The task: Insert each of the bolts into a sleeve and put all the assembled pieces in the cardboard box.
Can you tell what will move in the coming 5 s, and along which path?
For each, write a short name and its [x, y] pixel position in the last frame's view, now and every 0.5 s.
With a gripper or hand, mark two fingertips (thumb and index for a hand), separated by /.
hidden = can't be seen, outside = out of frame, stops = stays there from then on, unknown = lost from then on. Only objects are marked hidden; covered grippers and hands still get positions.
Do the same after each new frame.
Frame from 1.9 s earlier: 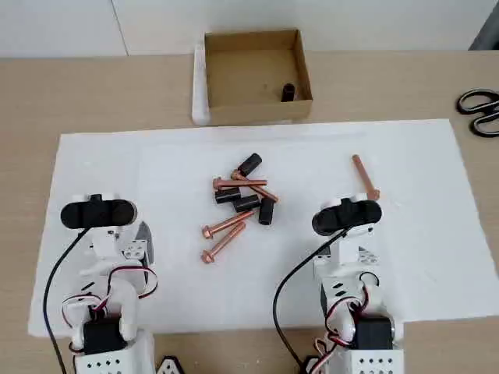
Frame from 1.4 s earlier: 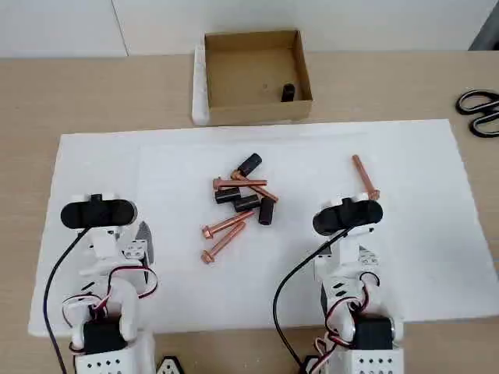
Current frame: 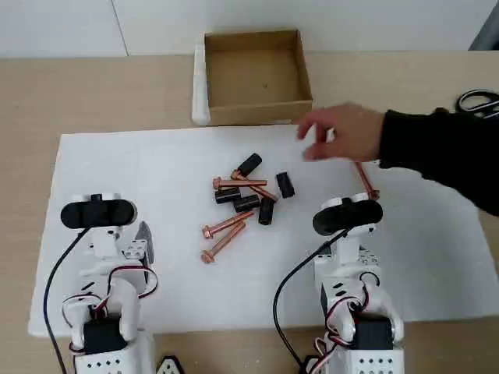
copper bolt: [366, 177] [342, 178] [305, 180] [302, 178] [302, 178] [302, 178] [302, 178] [302, 178] [302, 178] hidden hidden
left gripper: [143, 222]/[133, 223] [143, 222]/[133, 223] [143, 222]/[133, 223] [143, 222]/[133, 223] [143, 222]/[133, 223] [143, 222]/[133, 223] [143, 222]/[133, 223] [143, 219]/[133, 220] [115, 218]/[106, 220] [106, 216]/[96, 218] [103, 213]/[93, 216]
right gripper: [324, 229]/[335, 226] [324, 229]/[335, 226] [324, 229]/[335, 226] [322, 230]/[334, 226] [318, 231]/[330, 227] [314, 232]/[326, 228] [318, 220]/[329, 216] [362, 204]/[375, 201] [350, 183]/[364, 180] [314, 184]/[331, 180] [276, 191]/[298, 185]
human hand: [306, 155]/[300, 136] [368, 182]/[361, 141] [397, 191]/[404, 150] outside outside outside outside outside outside outside outside

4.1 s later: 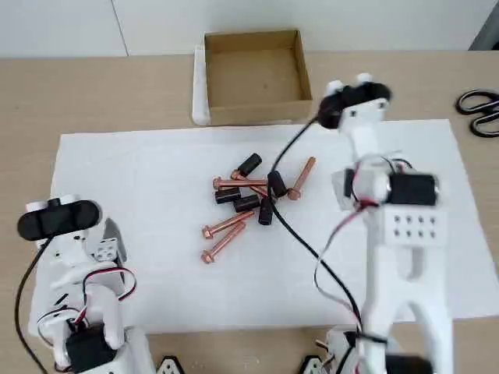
black sleeve: [267, 211] [267, 211] [267, 211] [267, 211] [267, 211] [267, 212] [280, 202] [308, 191] [322, 198] [321, 203] [321, 203]
left gripper: [108, 218]/[99, 221] [105, 215]/[96, 218] [102, 212]/[92, 215] [102, 212]/[92, 215] [102, 212]/[92, 215] [102, 212]/[92, 215] [100, 207]/[90, 210] [113, 197]/[101, 198] [155, 188]/[138, 185] [213, 245]/[196, 234] [227, 259]/[207, 244]
right gripper: [344, 178]/[358, 175] [306, 185]/[325, 181] [269, 192]/[292, 186] [261, 203]/[284, 196] [257, 210]/[279, 205] [259, 213]/[277, 211] [272, 205]/[288, 202] [299, 195]/[316, 192] [313, 200]/[331, 199] [313, 205]/[331, 203] [313, 205]/[331, 203]

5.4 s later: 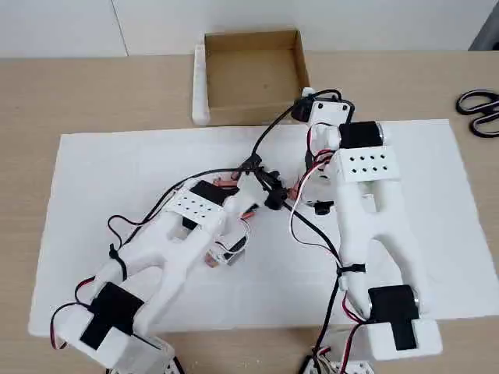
copper bolt: [226, 245] [227, 242] [198, 216] [174, 194] [172, 192] [171, 194] [171, 196] stops
left gripper: [222, 258]/[208, 245] [218, 253]/[212, 246] [187, 226]/[183, 217] [162, 203]/[159, 193] [159, 200]/[157, 190] [158, 200]/[155, 185] [162, 175]/[146, 169] [163, 162]/[147, 180] [157, 180]/[152, 201] [155, 188]/[153, 205] [156, 192]/[154, 204]

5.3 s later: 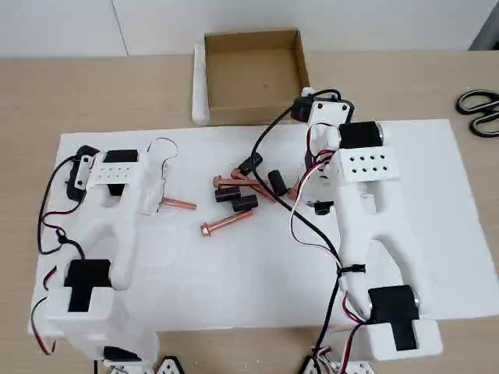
black sleeve: [321, 203] [321, 203] [321, 203] [321, 200] [319, 186] [310, 171] [296, 179] [282, 186] [269, 200] [265, 210] [267, 214]
copper bolt: [170, 202] [168, 189] [157, 203] [156, 215] [156, 212] [163, 188] [186, 158] [208, 128] [229, 123] [244, 138] [256, 155]
left gripper: [156, 194]/[154, 203] [164, 175]/[156, 181] [160, 188]/[151, 189] [161, 201]/[151, 201] [162, 197]/[152, 197] [169, 175]/[158, 175] [192, 150]/[180, 149] [215, 126]/[201, 124] [236, 121]/[222, 118] [251, 135]/[238, 132] [263, 153]/[249, 150]
right gripper: [313, 205]/[331, 203] [313, 205]/[331, 203] [313, 205]/[331, 203] [313, 203]/[331, 201] [310, 189]/[328, 186] [300, 175]/[320, 171] [287, 184]/[306, 178] [273, 193]/[292, 186] [260, 206]/[279, 197] [256, 214]/[274, 205] [257, 219]/[275, 210]

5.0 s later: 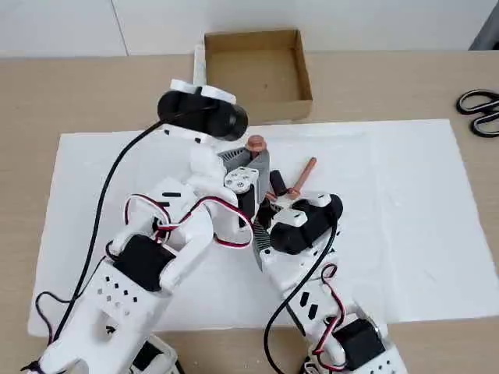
black sleeve: [267, 214] [266, 215] [266, 215] [267, 215] [266, 216] [264, 217] [264, 217] [265, 216] [265, 215] [302, 195] [303, 108]
copper bolt: [256, 155] [255, 158] [256, 158] [257, 164] [257, 175] [257, 191] [258, 196] [259, 199] [262, 206] [301, 187] hidden
left gripper: [263, 153]/[249, 150] [262, 156]/[249, 152] [263, 156]/[250, 153] [264, 161]/[250, 159] [265, 173]/[251, 170] [264, 191]/[250, 187] [265, 197]/[249, 192] [261, 194]/[240, 187] [252, 181]/[223, 176] [162, 167]/[129, 167] [130, 181]/[100, 184]
right gripper: [257, 219]/[275, 210] [257, 220]/[275, 210] [257, 220]/[275, 210] [257, 220]/[275, 211] [257, 221]/[275, 211] [255, 222]/[273, 211] [255, 222]/[273, 212] [255, 221]/[273, 211] [255, 219]/[274, 210] [291, 197]/[312, 190] [293, 111]/[313, 106]

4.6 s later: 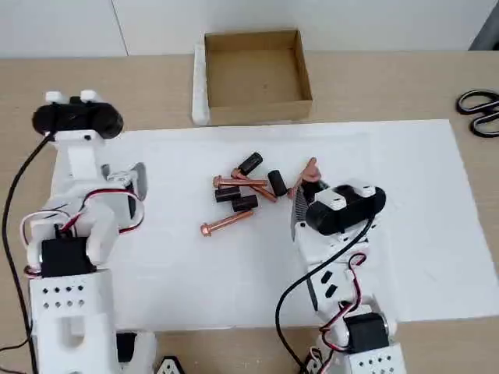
black sleeve: [311, 190] [301, 88] hidden hidden hidden hidden hidden hidden hidden [290, 89] [290, 89]
copper bolt: [311, 182] hidden hidden hidden hidden hidden hidden hidden hidden [290, 87] [290, 87]
left gripper: [140, 164]/[107, 165] [127, 185]/[98, 189] [121, 189]/[93, 194] [115, 192]/[87, 198] [109, 196]/[82, 203] [109, 196]/[82, 203] [109, 196]/[82, 203] [109, 197]/[82, 204] [110, 199]/[83, 206] [116, 199]/[88, 204] [125, 198]/[97, 202]
right gripper: [300, 192]/[321, 185] [292, 91]/[311, 86] [287, 90]/[306, 85] [283, 89]/[302, 84] [279, 87]/[297, 83] [275, 72]/[299, 66] [274, 63]/[303, 57] [278, 60]/[308, 53] [289, 45]/[323, 37] [297, 81]/[333, 71] [293, 151]/[326, 143]

